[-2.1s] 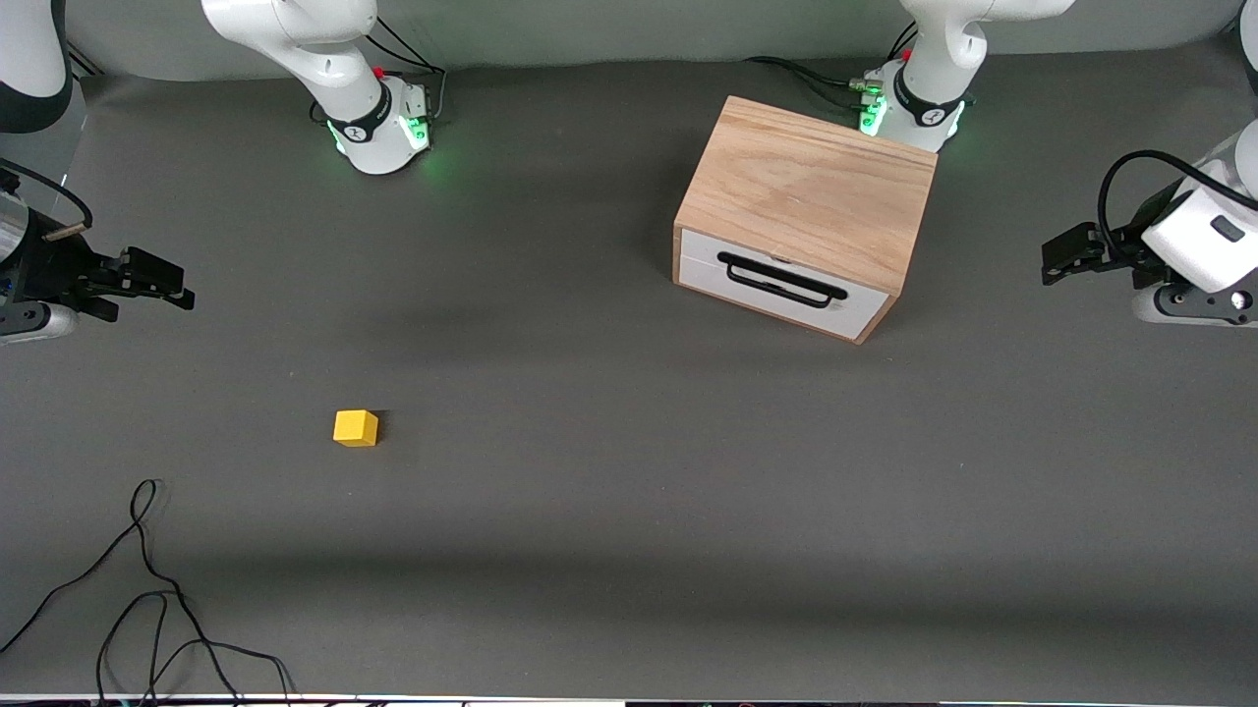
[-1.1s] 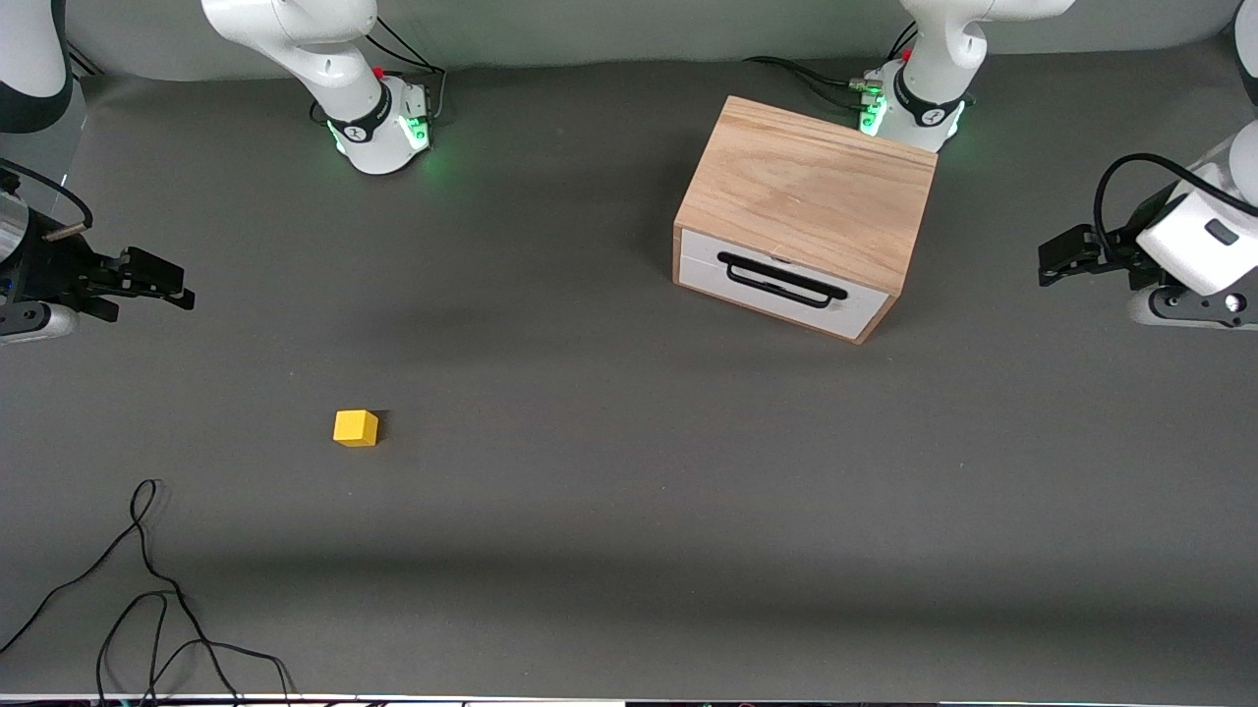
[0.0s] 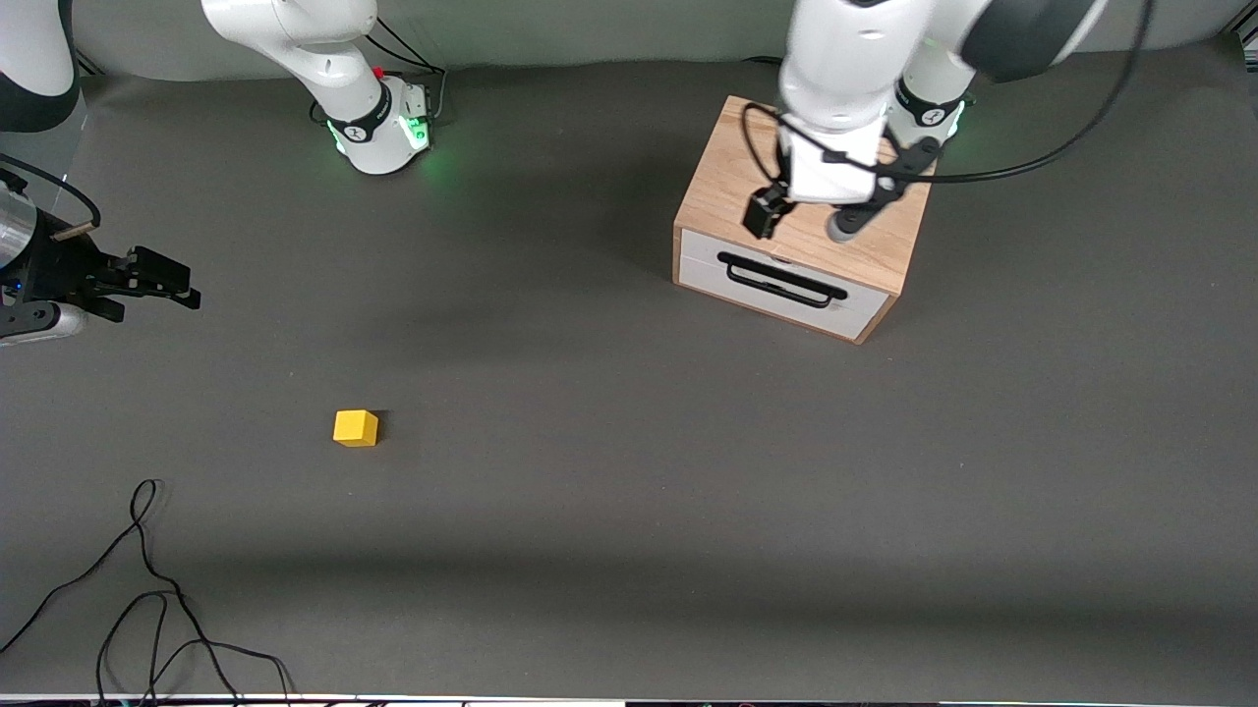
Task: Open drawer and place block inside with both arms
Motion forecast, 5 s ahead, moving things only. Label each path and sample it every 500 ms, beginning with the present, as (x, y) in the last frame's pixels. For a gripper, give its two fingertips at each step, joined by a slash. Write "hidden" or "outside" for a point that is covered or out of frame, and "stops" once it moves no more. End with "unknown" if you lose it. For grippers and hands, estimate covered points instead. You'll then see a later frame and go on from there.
white-fronted drawer with black handle: (782, 283) (782, 283) (782, 283) (782, 283) (782, 283) (782, 283) (782, 283) (780, 286) (775, 295) (770, 306) (769, 310)
robot's left gripper: (766, 233)/(819, 184) (750, 247)/(792, 193) (781, 304)/(811, 245) (763, 339)/(790, 283) (758, 336)/(785, 284) (756, 334)/(782, 284) (753, 337)/(779, 288) (749, 346)/(775, 297) (738, 377)/(764, 328) (729, 403)/(753, 353) (721, 424)/(745, 373)
robot's right gripper: (126, 315)/(196, 303) (134, 316)/(204, 303) (199, 360)/(266, 346) (245, 412)/(305, 401) (270, 440)/(326, 431) (293, 449)/(347, 441) (312, 449)/(363, 441) (330, 444)/(378, 437) (340, 440)/(384, 434) (352, 439)/(380, 435) (331, 438)/(362, 433)

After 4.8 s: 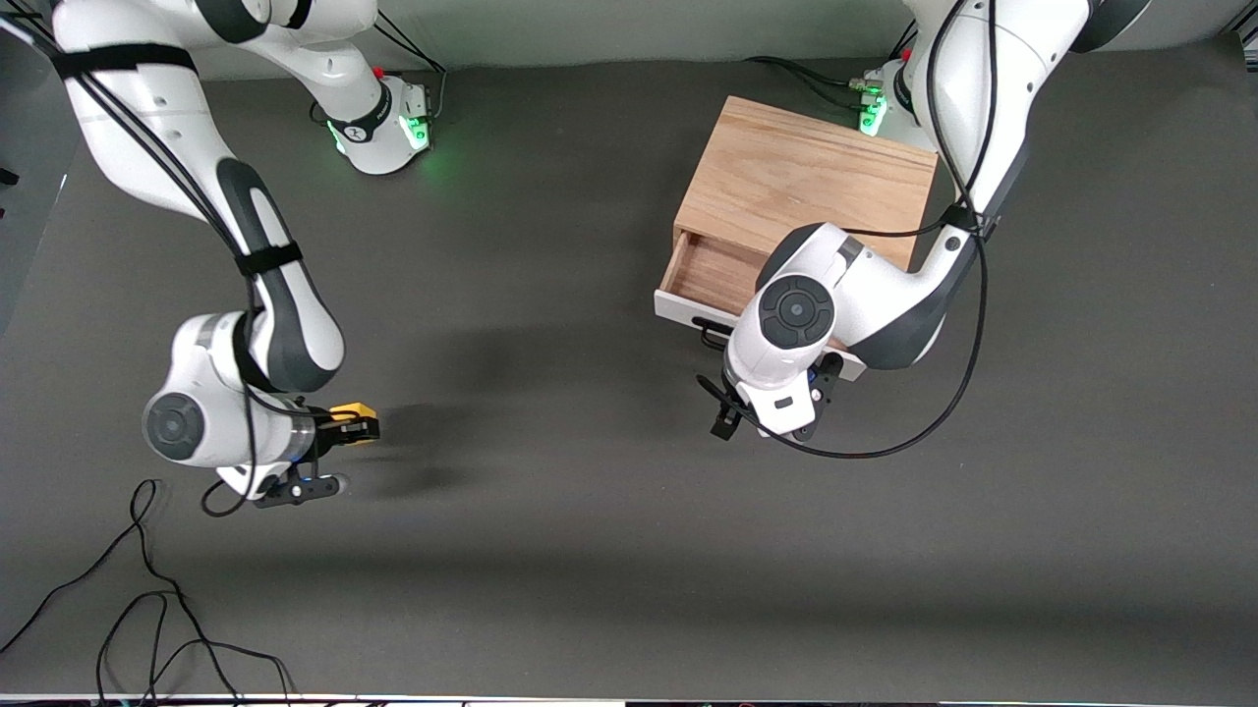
yellow block: (352, 422) (341, 424) (396, 413) (455, 401) (470, 395) (481, 392) (491, 388) (501, 383) (505, 382) (522, 372) (627, 319)
robot's left gripper: (723, 422)/(747, 371) (722, 425)/(746, 374) (743, 402)/(767, 350) (735, 414)/(759, 362) (737, 415)/(761, 362) (748, 403)/(771, 350) (737, 414)/(761, 363) (729, 434)/(753, 382) (784, 400)/(818, 342) (984, 333)/(1050, 290) (1073, 288)/(1151, 271)
robot's right gripper: (345, 438)/(374, 433) (327, 441)/(360, 436) (399, 430)/(435, 431) (446, 412)/(483, 416) (448, 411)/(485, 416) (457, 407)/(492, 413) (485, 392)/(521, 400) (481, 394)/(517, 402) (481, 394)/(517, 402) (495, 385)/(531, 394) (613, 320)/(650, 328)

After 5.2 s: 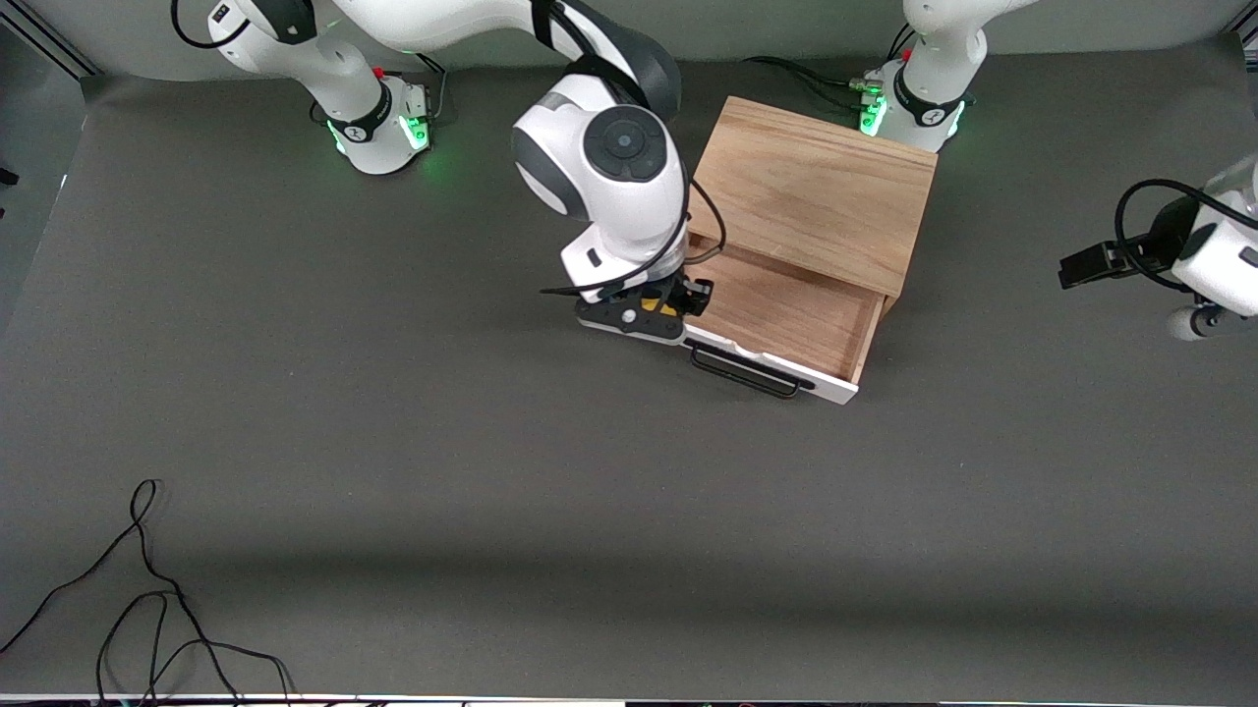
yellow block: (666, 300) (713, 302) (725, 307) stops
robot's right gripper: (642, 309)/(678, 317) (692, 306)/(726, 314) (714, 309)/(745, 317) (711, 314)/(742, 322) (707, 314)/(750, 326) (678, 289)/(725, 302) (476, 258)/(536, 271) (245, 306)/(312, 306) (245, 336)/(311, 335) (236, 338)/(302, 338) (157, 336)/(218, 340)

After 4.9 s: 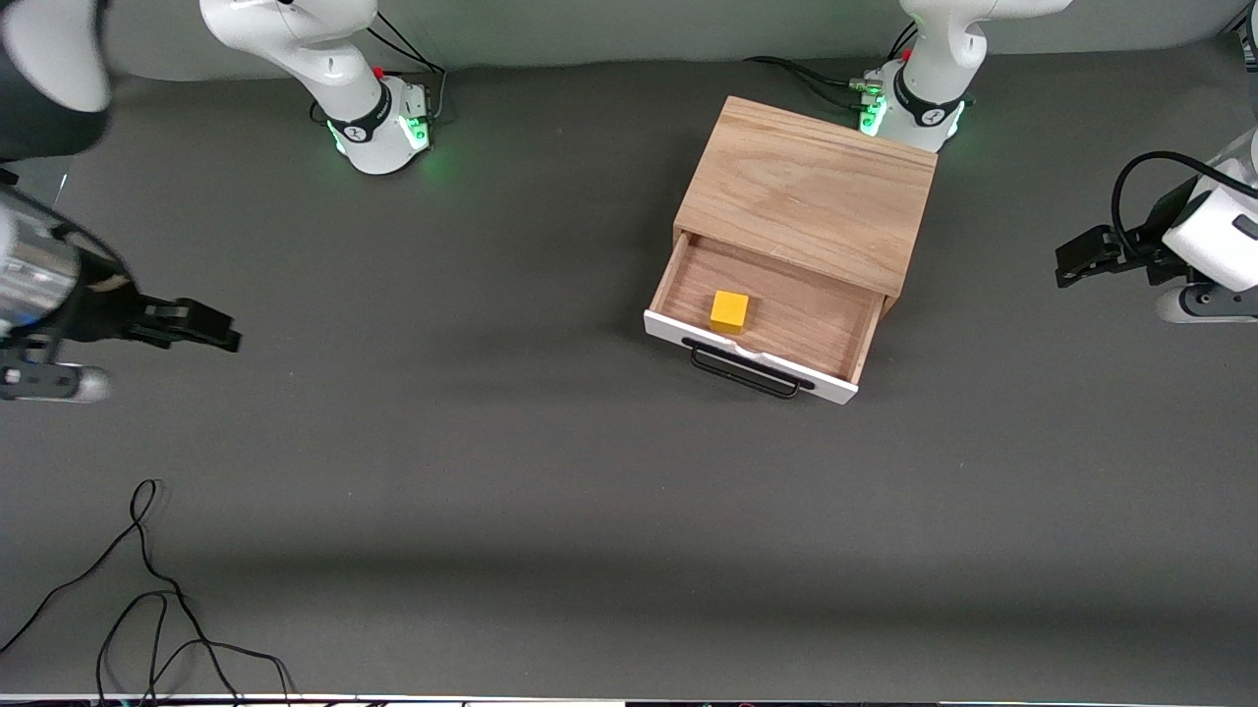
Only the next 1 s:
robot's right gripper: (175, 341)/(238, 344) (149, 328)/(211, 330) (169, 307)/(234, 306)

